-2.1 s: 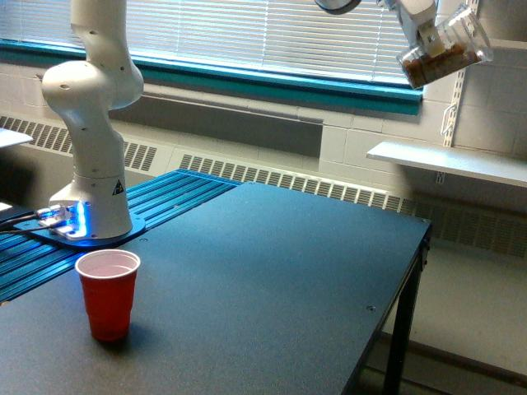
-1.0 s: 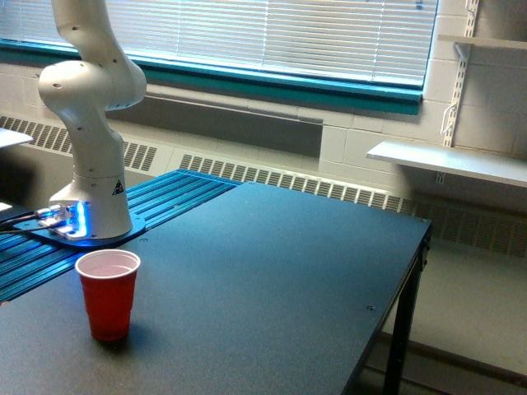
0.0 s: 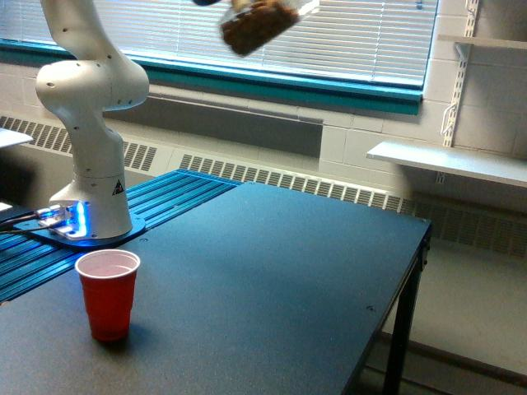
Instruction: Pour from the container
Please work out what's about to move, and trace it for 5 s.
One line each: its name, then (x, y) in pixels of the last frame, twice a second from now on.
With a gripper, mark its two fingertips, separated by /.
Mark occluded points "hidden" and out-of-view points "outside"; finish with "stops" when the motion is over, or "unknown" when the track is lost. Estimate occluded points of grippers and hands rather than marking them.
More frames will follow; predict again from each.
clear plastic jar: (268, 14) (183, 51) (145, 71) (121, 90) (102, 112) (90, 129) (83, 142) (83, 150) (84, 156) (85, 159) (85, 161)
brown almonds: (257, 27) (170, 67) (133, 90) (110, 107) (93, 128) (82, 142) (75, 153) (76, 160) (78, 167) (81, 170) (81, 171)
gripper: (257, 19)/(261, 21) (178, 58)/(183, 60) (137, 82)/(142, 84) (113, 99)/(118, 101) (94, 120)/(98, 122) (79, 134)/(83, 136) (71, 144)/(76, 146) (72, 150)/(76, 153) (72, 155)/(76, 158) (76, 157)/(80, 160) (76, 158)/(80, 161)

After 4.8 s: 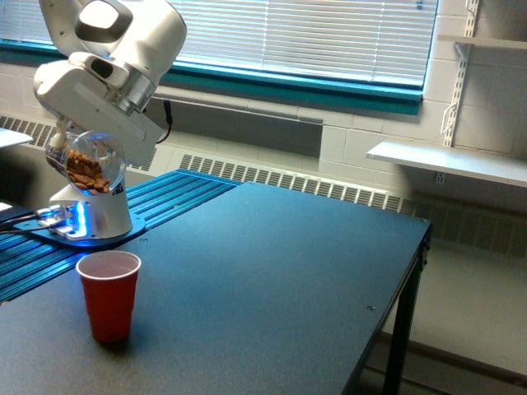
brown almonds: (82, 171) (78, 171) (81, 173) (83, 174) (82, 174) (81, 176) (80, 177) (82, 177) (88, 181) (97, 192) (105, 229)

